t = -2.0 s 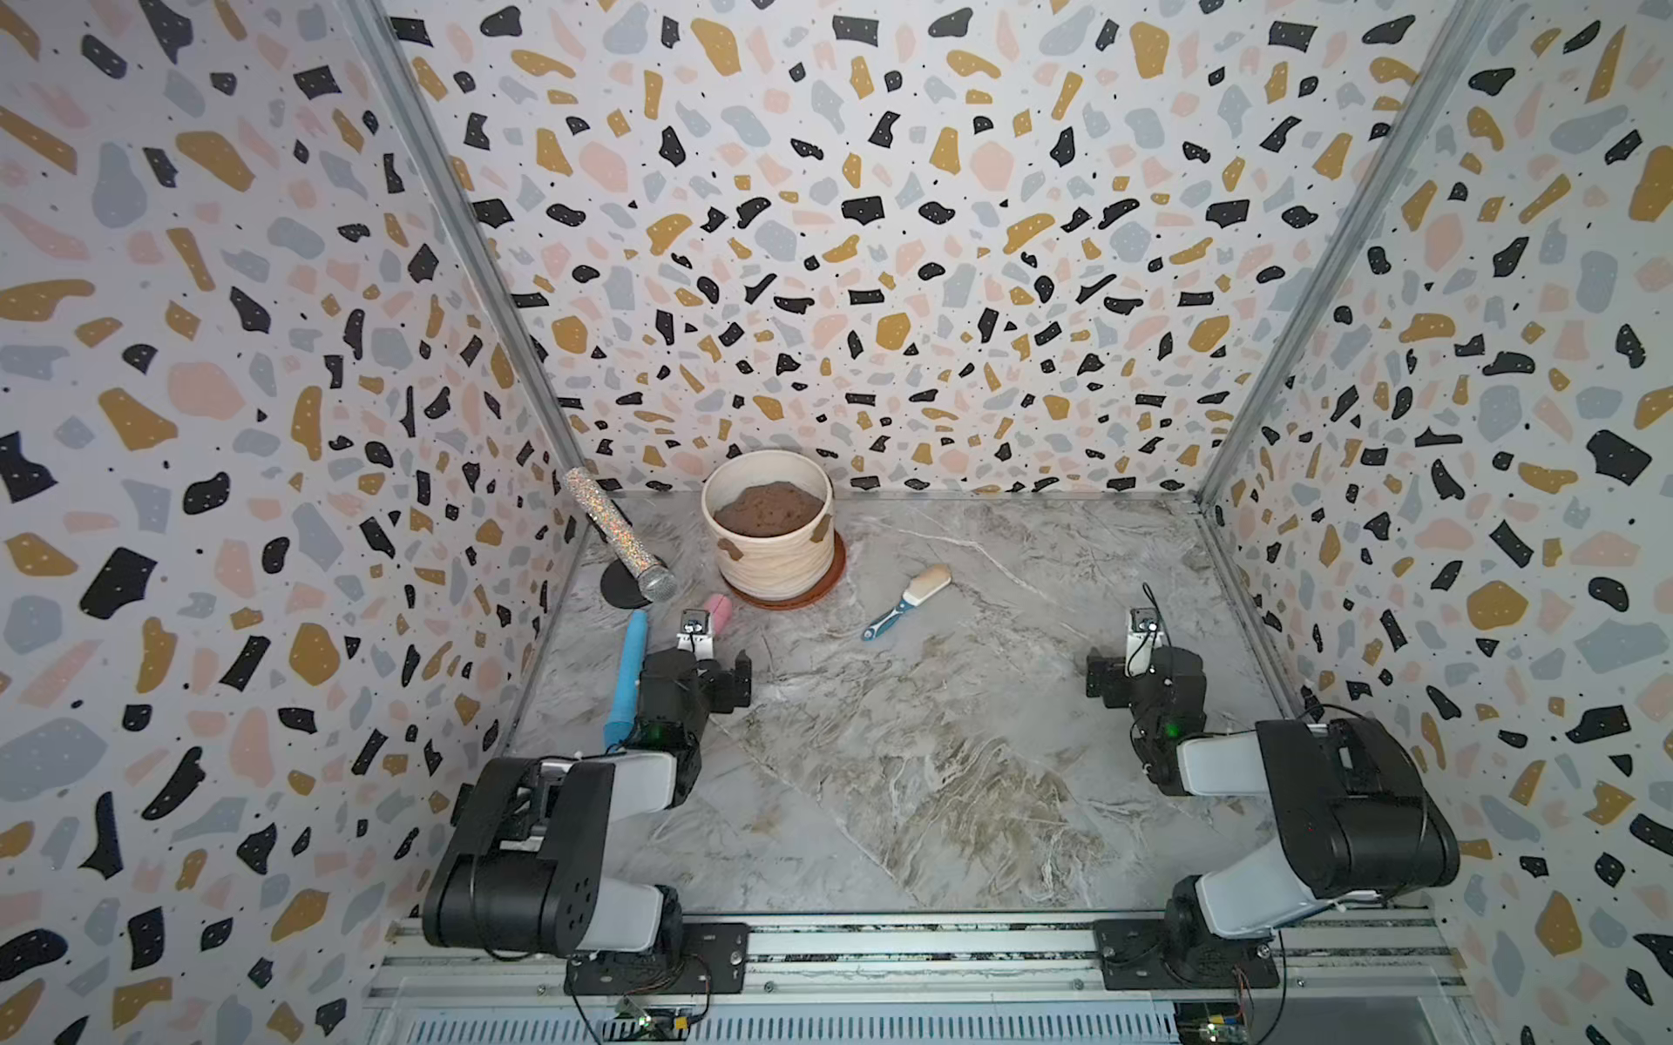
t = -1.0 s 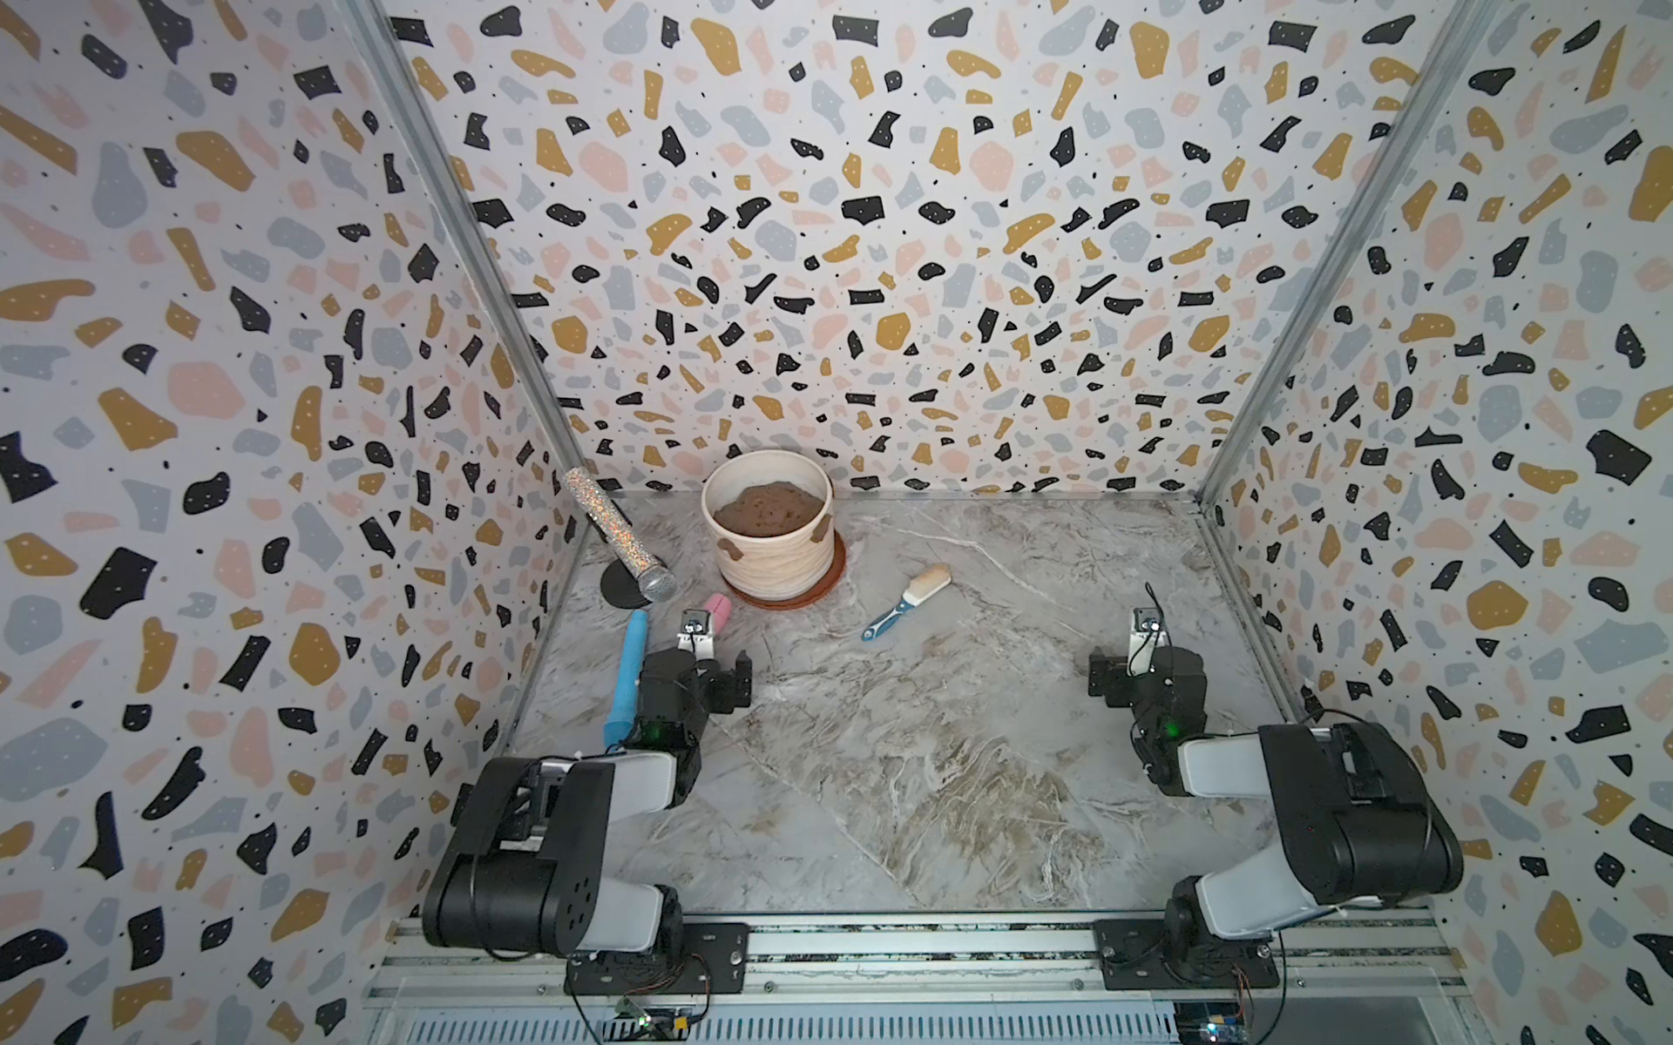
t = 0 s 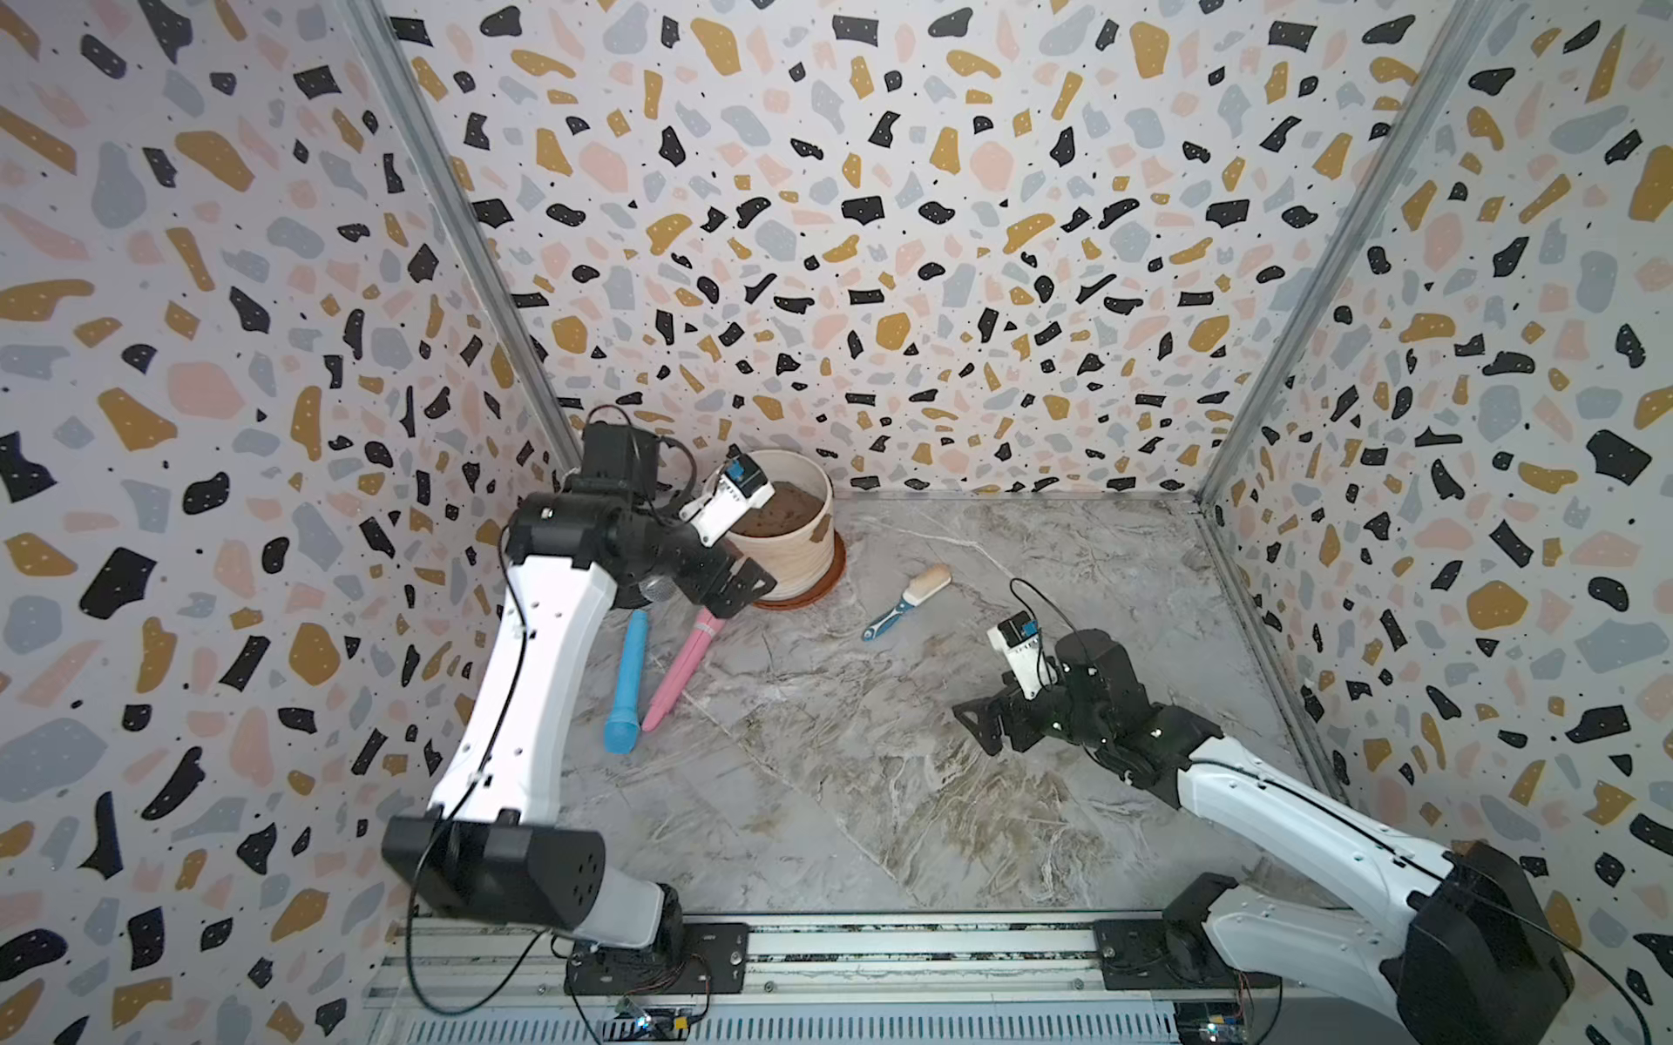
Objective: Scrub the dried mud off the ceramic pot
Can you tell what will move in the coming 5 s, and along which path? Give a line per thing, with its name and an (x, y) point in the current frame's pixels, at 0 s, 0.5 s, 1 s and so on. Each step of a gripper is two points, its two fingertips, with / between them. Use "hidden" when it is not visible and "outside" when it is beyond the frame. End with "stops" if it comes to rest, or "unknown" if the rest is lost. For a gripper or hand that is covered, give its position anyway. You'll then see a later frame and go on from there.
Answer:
cream ceramic pot with soil: (769, 522) (769, 522) (771, 525) (769, 536) (788, 560) (797, 614) (795, 655) (787, 679) (787, 682) (813, 687) (877, 680)
terracotta saucer: (784, 564) (784, 564) (784, 564) (776, 570) (798, 596) (808, 649) (805, 689) (795, 713) (795, 716) (818, 724) (887, 721)
blue-handled scrub brush: (907, 603) (907, 603) (907, 603) (907, 603) (907, 603) (915, 608) (919, 612) (917, 614) (933, 619) (1038, 666) (1070, 710)
left gripper: (774, 580)/(748, 606) (774, 543)/(753, 562) (797, 549)/(776, 567) (805, 536)/(787, 556) (827, 564)/(806, 585) (841, 622)/(819, 645) (839, 671)/(814, 695) (823, 705)/(797, 729) (823, 705)/(797, 731) (857, 716)/(831, 742) (943, 718)/(917, 742)
right gripper: (954, 711)/(986, 750) (886, 750)/(928, 792) (876, 750)/(917, 794) (891, 713)/(928, 768) (972, 654)/(976, 696) (983, 618)/(981, 655) (954, 606)/(961, 635) (904, 611)/(931, 624) (915, 627)/(944, 635) (1022, 674)/(1051, 679) (1059, 703)/(1080, 718)

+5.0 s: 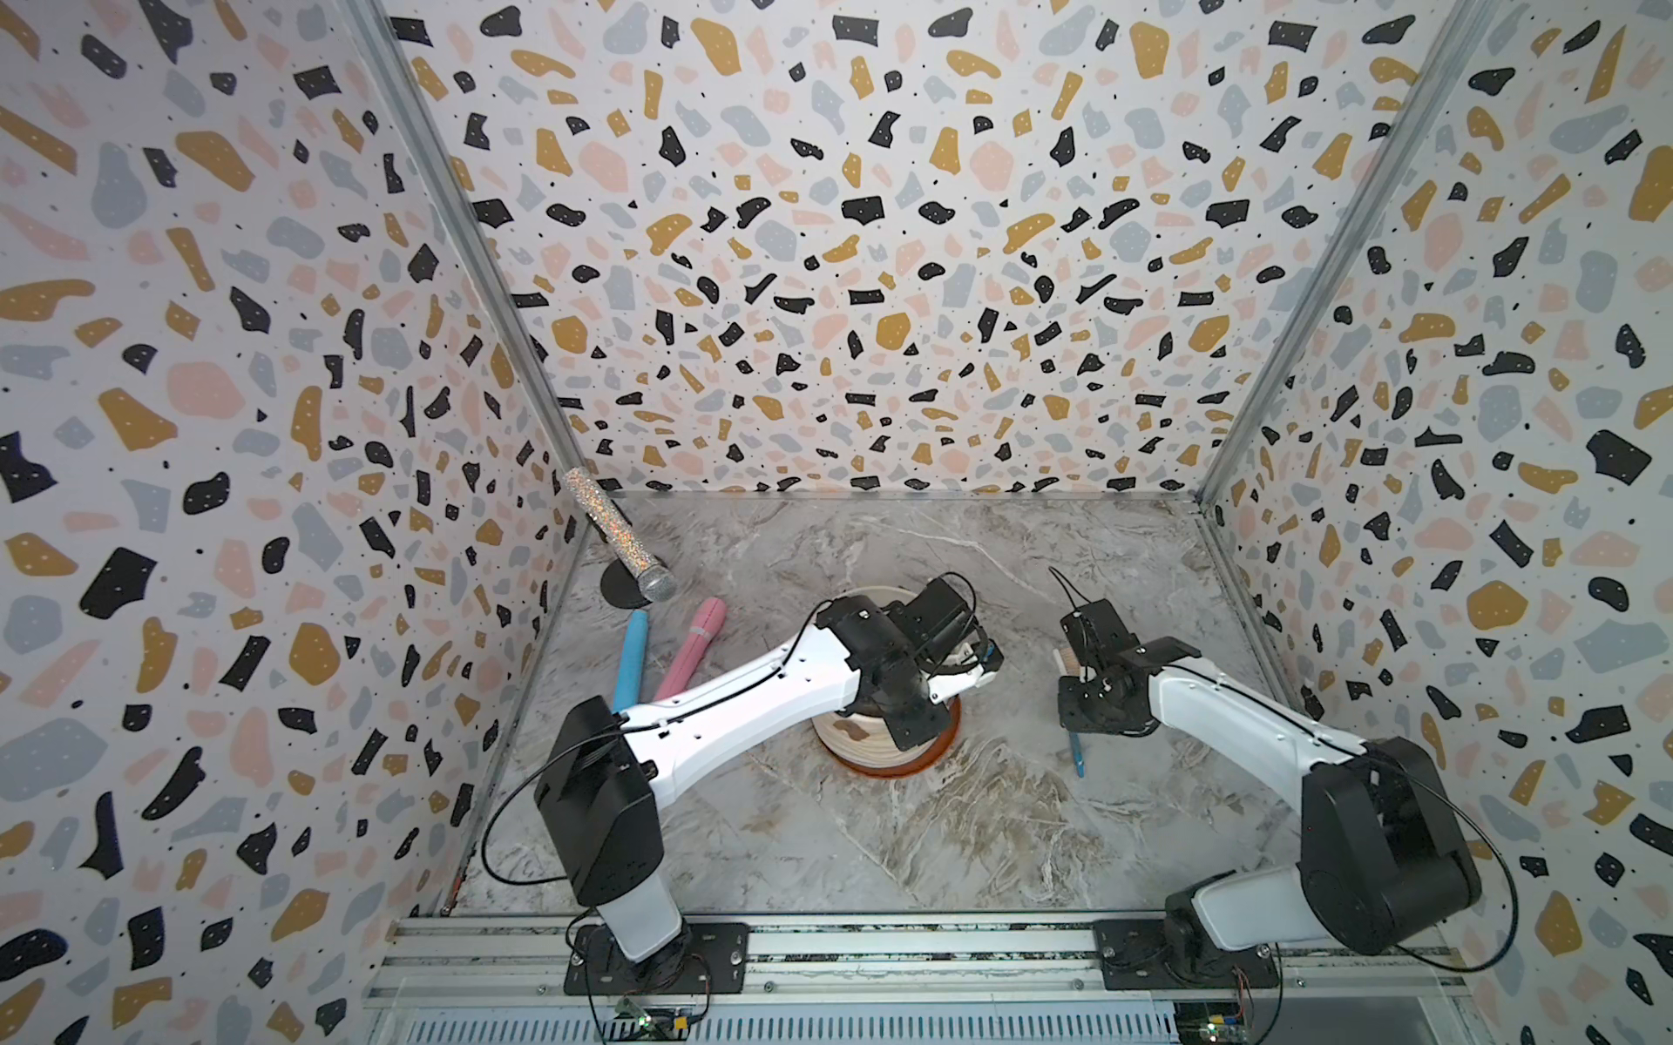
blue-handled scrub brush: (1072, 713) (1058, 712) (1061, 711) (1061, 708) (1046, 658) (942, 642) (878, 677) (878, 670) (874, 676) (868, 684) (869, 635)
left gripper: (949, 718)/(923, 742) (957, 713)/(930, 738) (923, 703)/(897, 729) (844, 645)/(821, 671) (831, 614)/(816, 635) (861, 589)/(857, 605) (860, 593)/(852, 616) (859, 606)/(854, 623) (862, 613)/(857, 628) (846, 606)/(840, 622) (826, 586)/(818, 607)
right gripper: (1061, 705)/(1082, 721) (1055, 698)/(1070, 719) (1040, 700)/(1072, 711) (1046, 700)/(1072, 708) (1033, 645)/(1051, 669) (938, 655)/(965, 683) (883, 692)/(916, 718) (881, 684)/(912, 712) (878, 703)/(909, 729) (865, 703)/(891, 729) (879, 667)/(902, 693)

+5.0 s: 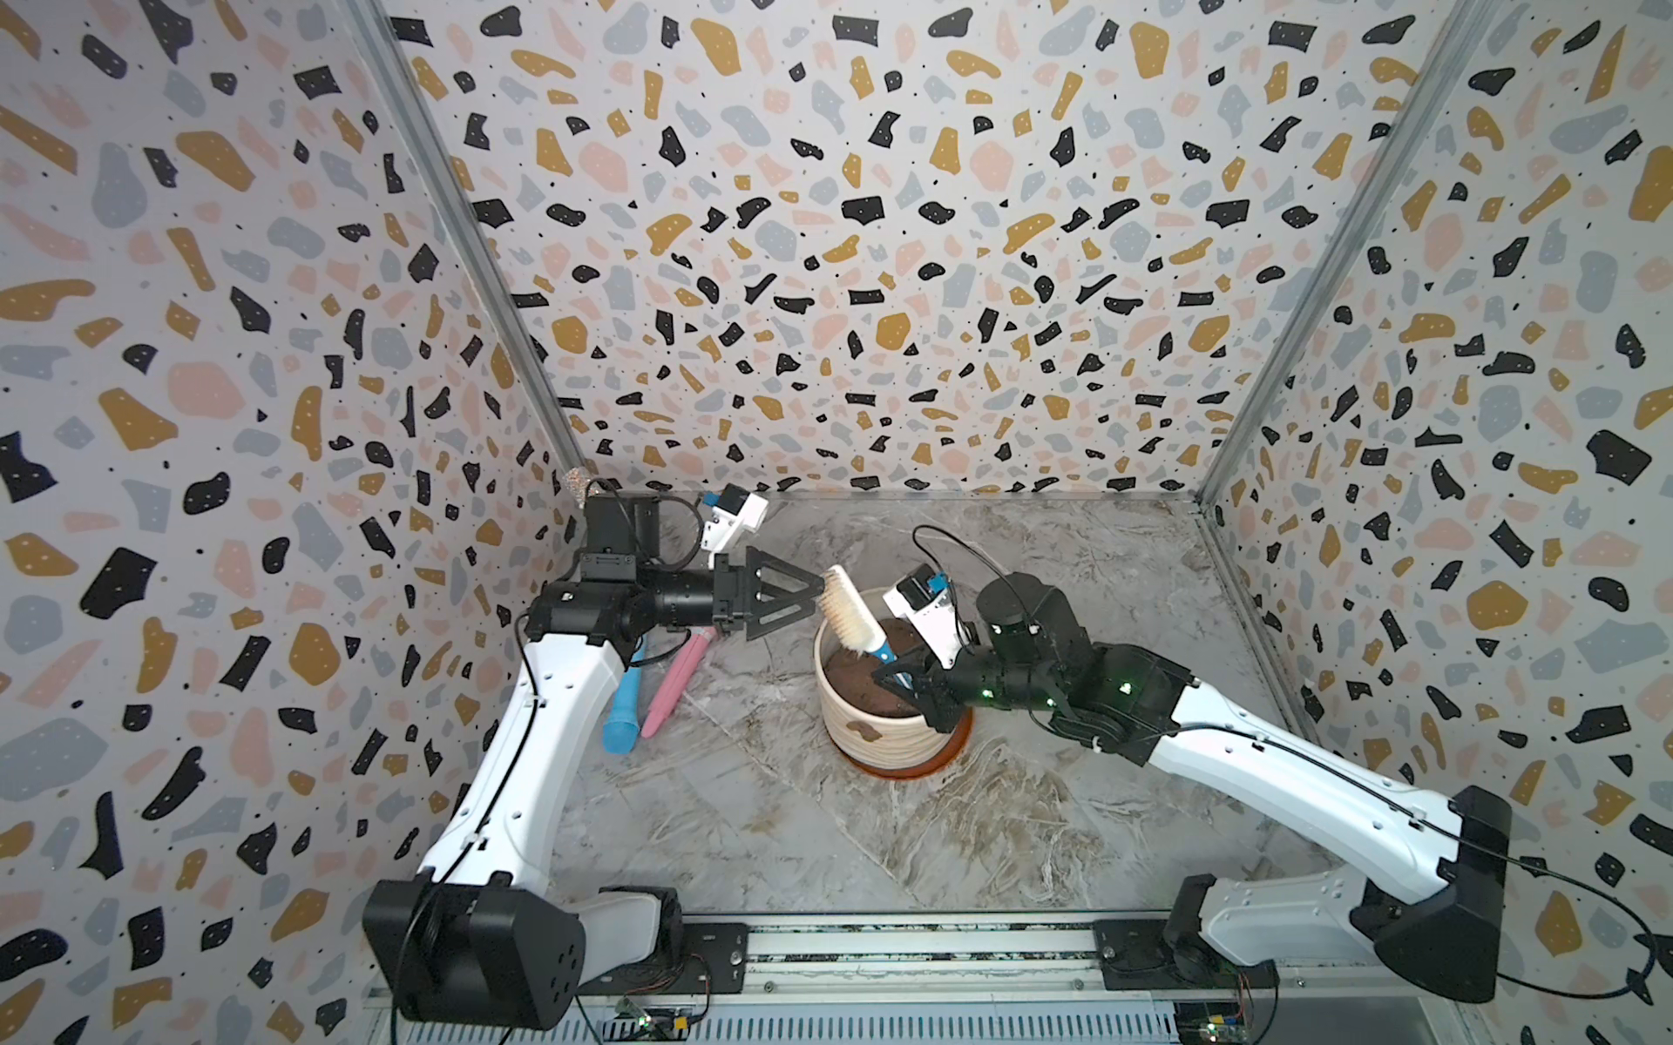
blue-handled scrub brush: (870, 635) (847, 643) (836, 645) (826, 643) (840, 647) (855, 651) (925, 729) (910, 760) (894, 745) (889, 733) (876, 675)
left gripper: (826, 585)/(818, 606) (823, 593)/(813, 614) (808, 596)/(800, 619) (821, 603)/(813, 622) (814, 603)/(808, 620) (808, 603)/(803, 619) (792, 619)/(790, 630) (753, 656)/(735, 684) (733, 663)/(719, 695) (762, 647)/(748, 673) (820, 606)/(812, 620)
right gripper: (881, 666)/(904, 692) (852, 677)/(876, 708) (836, 679)/(860, 711) (850, 679)/(873, 705) (859, 675)/(876, 701) (868, 671)/(878, 698) (946, 731)/(962, 758) (915, 755)/(928, 784) (888, 740)/(907, 769) (889, 736)/(907, 765) (896, 701)/(910, 730)

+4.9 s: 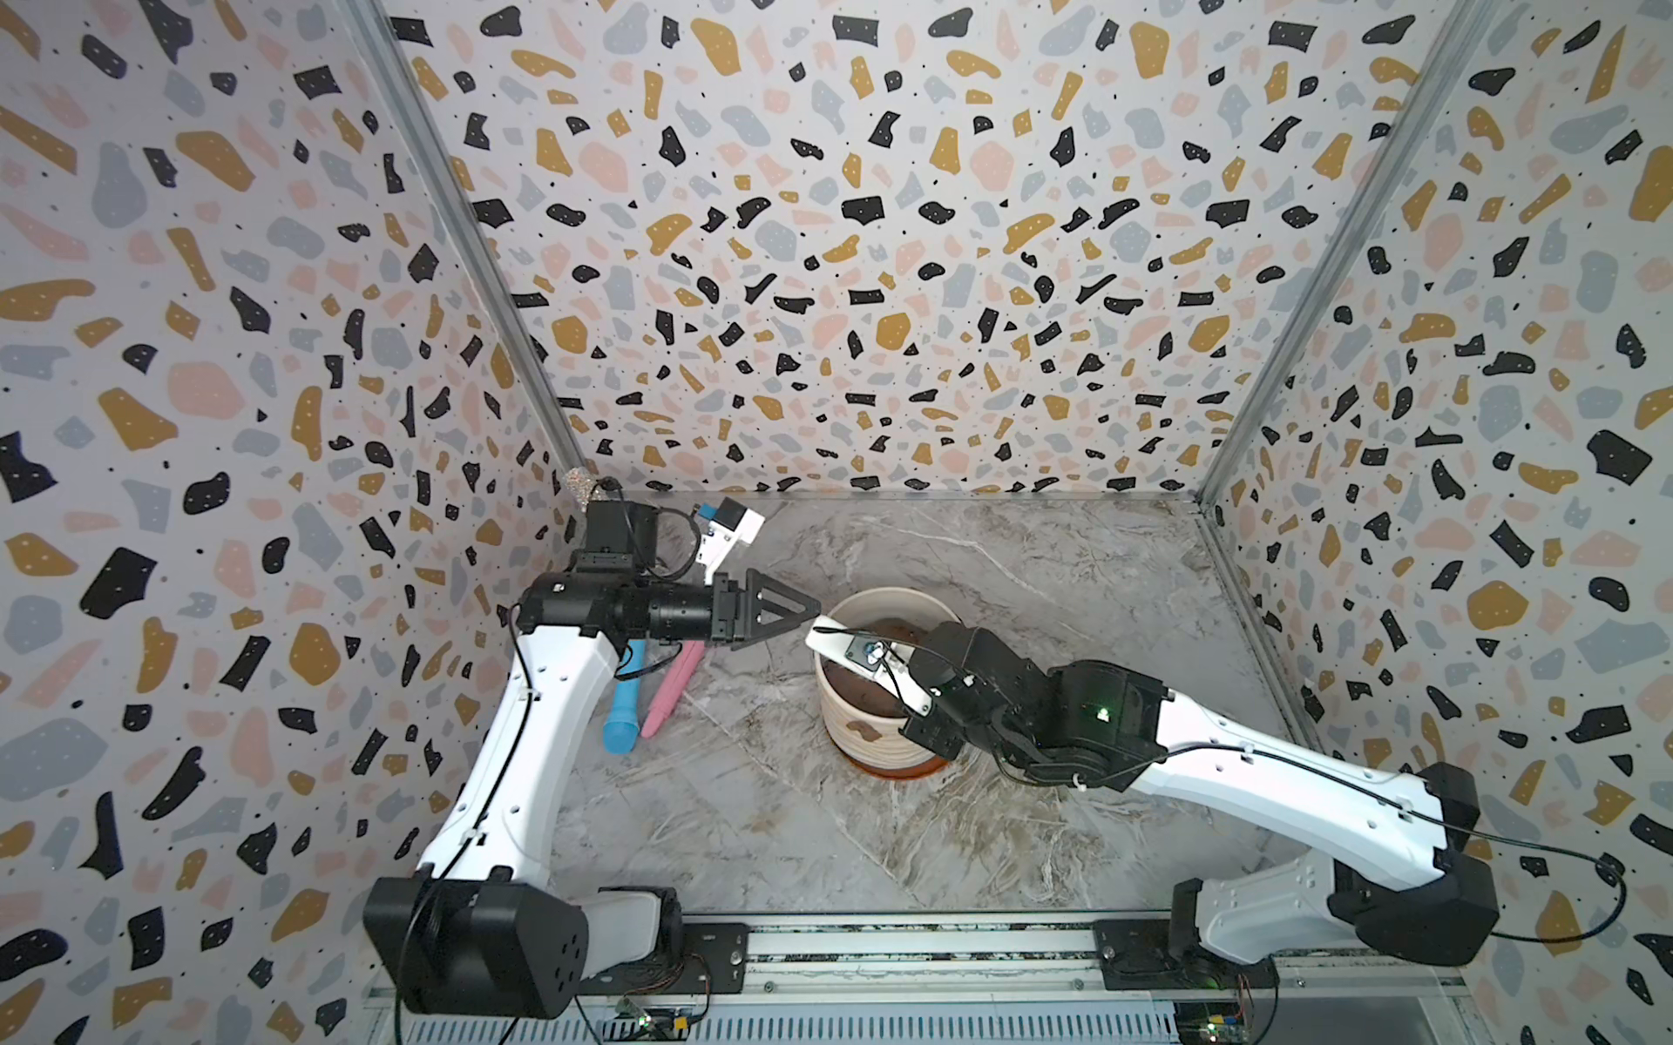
blue-handled scrub brush: (881, 677) (858, 666) (847, 664) (850, 677) (856, 690) (855, 688) (878, 681) (898, 709) (891, 731) (896, 752) (920, 768)
left gripper: (821, 603)/(813, 617) (819, 614)/(809, 633) (818, 625)/(809, 646) (821, 637)/(813, 656) (821, 648)/(813, 667) (819, 648)/(811, 665) (812, 637)/(806, 653) (782, 637)/(776, 657) (744, 650)/(735, 679) (725, 663)/(713, 696) (729, 669)/(719, 700)
right gripper: (902, 703)/(915, 731) (873, 696)/(890, 724) (870, 690)/(884, 717) (876, 692)/(876, 716) (860, 697)/(863, 722) (851, 685)/(856, 707) (879, 676)/(882, 696) (912, 703)/(919, 728) (902, 724)/(912, 750) (906, 743)/(918, 770) (928, 758)/(944, 786)

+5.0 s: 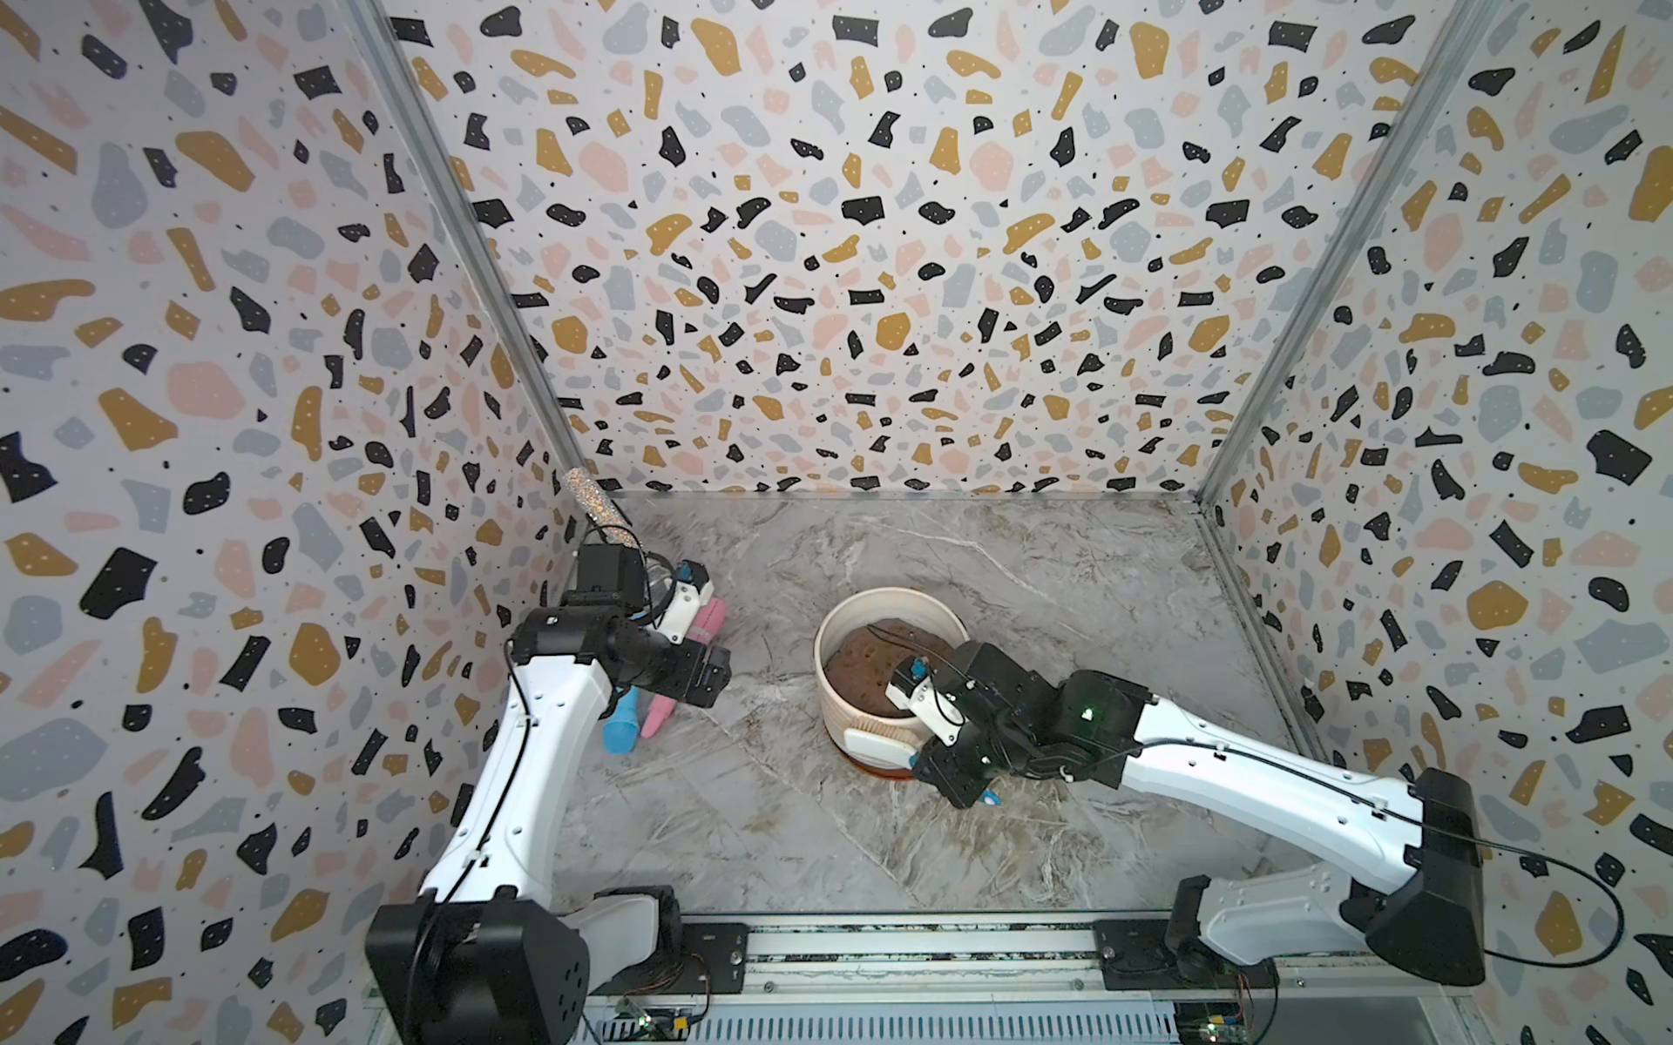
cream ceramic pot with soil: (894, 679) (894, 679) (894, 679) (894, 679) (894, 679) (894, 679) (894, 679) (894, 679) (896, 664) (895, 648) (896, 640)
terracotta saucer: (899, 724) (899, 724) (899, 724) (899, 724) (899, 724) (899, 724) (899, 724) (900, 723) (903, 704) (902, 684) (899, 675)
blue-handled scrub brush: (920, 768) (975, 805) (980, 800) (1012, 660) (1066, 621) (1062, 641) (1045, 657) (1041, 646) (1098, 624) (1136, 644) (1093, 696)
left gripper: (729, 669)/(719, 700) (735, 671)/(722, 703) (757, 681)/(734, 708) (814, 704)/(791, 728) (867, 727)/(839, 739) (874, 722)/(845, 732) (877, 723)/(848, 734) (899, 728)/(871, 740) (953, 696)/(928, 718) (995, 658)/(974, 687) (950, 602)/(932, 628)
right gripper: (928, 758)/(944, 786) (986, 794)/(996, 823) (990, 789)/(1001, 818) (1013, 655)/(1021, 679) (1061, 618)/(1073, 642) (1058, 637)/(1072, 660) (1044, 652)/(1055, 677) (1041, 642)/(1054, 669) (1094, 623)/(1108, 656) (1131, 644)/(1146, 679) (1098, 700)/(1114, 730)

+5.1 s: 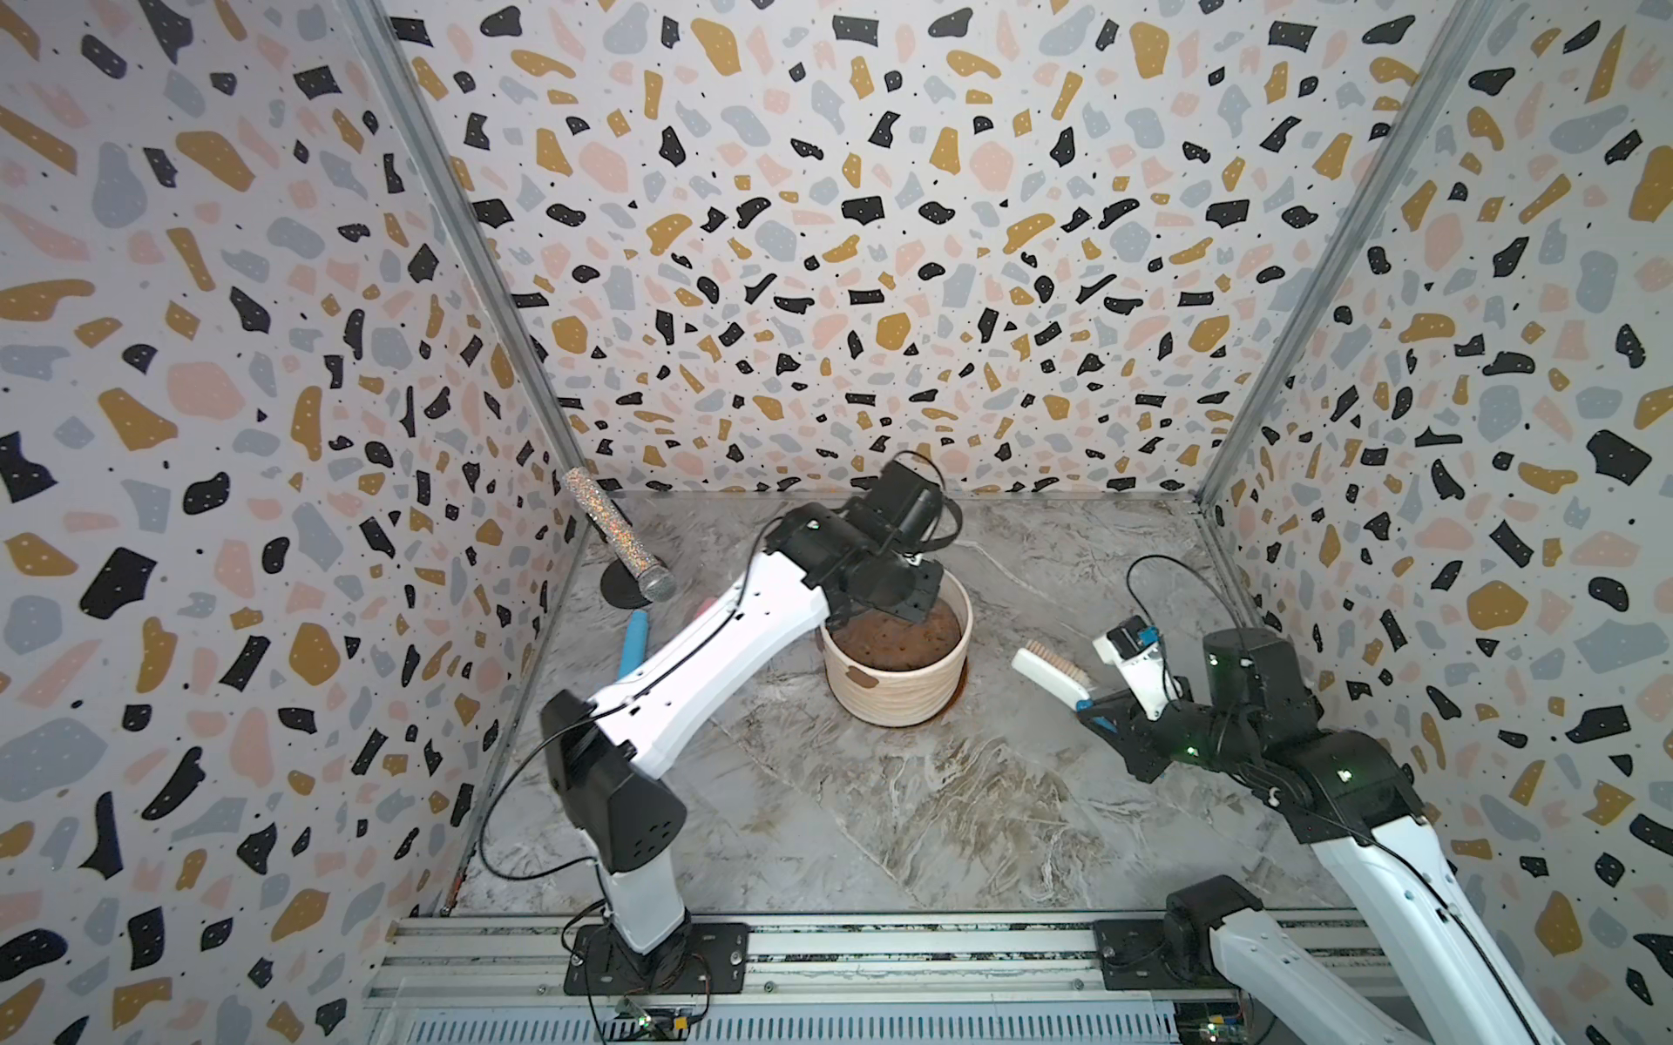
blue-handled scrub brush: (1082, 700) (950, 729) (897, 721) (912, 724) (940, 734) (967, 766) (962, 764) (967, 726) (991, 741) (936, 713) (907, 698)
left gripper: (938, 593)/(920, 619) (775, 616)/(765, 650) (709, 625)/(703, 666) (701, 627)/(696, 671) (710, 629)/(705, 671) (729, 636)/(719, 674) (753, 645)/(737, 679) (756, 646)/(741, 679) (761, 645)/(745, 677) (761, 627)/(747, 660) (761, 617)/(748, 651)
right gripper: (1090, 705)/(1106, 734) (960, 726)/(972, 753) (906, 715)/(916, 743) (919, 718)/(930, 747) (948, 731)/(958, 759) (975, 760)/(984, 787) (972, 754)/(979, 782) (972, 719)/(978, 740) (999, 733)/(1007, 754) (942, 703)/(952, 727) (912, 687)/(923, 713)

